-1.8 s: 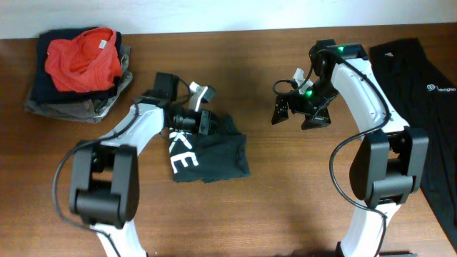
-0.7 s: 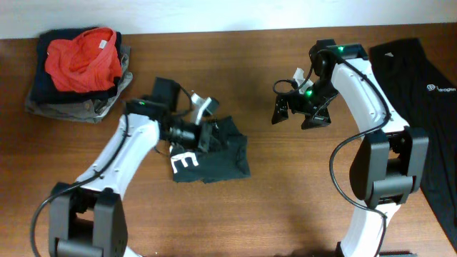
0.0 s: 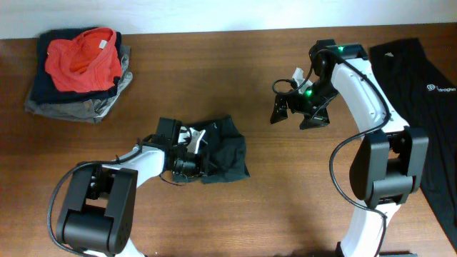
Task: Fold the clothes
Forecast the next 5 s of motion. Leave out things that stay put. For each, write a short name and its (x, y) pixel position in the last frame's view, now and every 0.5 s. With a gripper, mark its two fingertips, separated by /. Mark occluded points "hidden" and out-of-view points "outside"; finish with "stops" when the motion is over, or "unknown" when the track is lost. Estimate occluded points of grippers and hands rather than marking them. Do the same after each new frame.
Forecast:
dark folded T-shirt with white letters: (209, 151) (209, 151) (209, 151) (209, 151) (209, 151) (219, 152) (216, 130) (188, 95) (152, 71) (118, 54) (98, 47)
robot's left gripper: (222, 170)/(225, 169) (214, 148)/(226, 152) (172, 162)/(193, 155) (167, 159)/(187, 153) (174, 150)/(188, 144) (197, 147)/(202, 145) (196, 123)/(197, 123) (169, 76)/(170, 76) (126, 43)/(128, 43) (99, 33)/(100, 33) (60, 39)/(61, 39)
robot's right gripper: (272, 121)/(300, 127) (271, 121)/(299, 127) (271, 120)/(299, 126) (271, 121)/(299, 126) (271, 121)/(299, 126) (271, 121)/(299, 126) (272, 122)/(300, 127) (274, 126)/(303, 131) (275, 128)/(304, 133) (275, 129)/(304, 134) (276, 131)/(305, 137)

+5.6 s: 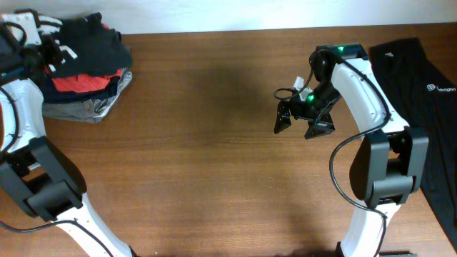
dark folded T-shirt with white letters: (84, 46) (81, 44) (77, 46) (73, 51) (73, 51) (74, 50) (77, 50) (79, 51) (76, 52) stops
robot's left gripper: (49, 39)/(50, 39) (40, 31)/(42, 31) (46, 58)/(49, 57) (19, 70)/(52, 60) outside/(21, 23) (51, 23)/(51, 23) (94, 46)/(94, 46) (58, 12)/(58, 12) (60, 37)/(60, 37) (56, 53)/(57, 52) (69, 23)/(70, 22)

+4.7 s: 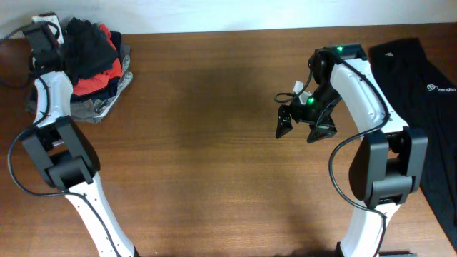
robot's left gripper: (59, 42)/(60, 42) (82, 27)/(83, 26) (92, 37)/(115, 32) (72, 1)/outside (93, 75)/(137, 81) (122, 144)/(167, 168) (137, 181)/(177, 204) (139, 180)/(178, 199) stops
robot's right gripper: (277, 137)/(307, 142) (272, 140)/(303, 143) (274, 140)/(304, 142) (277, 138)/(308, 139) (305, 154)/(343, 145) (343, 220)/(389, 199) (358, 220)/(405, 212) (349, 193)/(395, 189) (351, 189)/(397, 186) (353, 190)/(400, 190) (346, 165)/(389, 167)

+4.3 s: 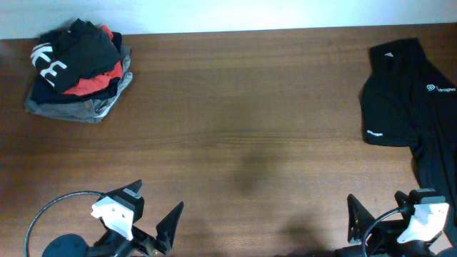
robot's left gripper: (139, 180)/(178, 200) (139, 181)/(178, 200) (138, 180)/(177, 199) (138, 180)/(177, 199) (138, 180)/(177, 199) (138, 180)/(177, 199) (138, 180)/(177, 199) (139, 180)/(178, 199) (132, 160)/(170, 169) (119, 161)/(155, 159) (115, 165)/(152, 162)
robot's right gripper: (349, 194)/(395, 191) (349, 172)/(394, 174) (333, 154)/(375, 151) (323, 152)/(363, 146) (323, 156)/(361, 152) stops

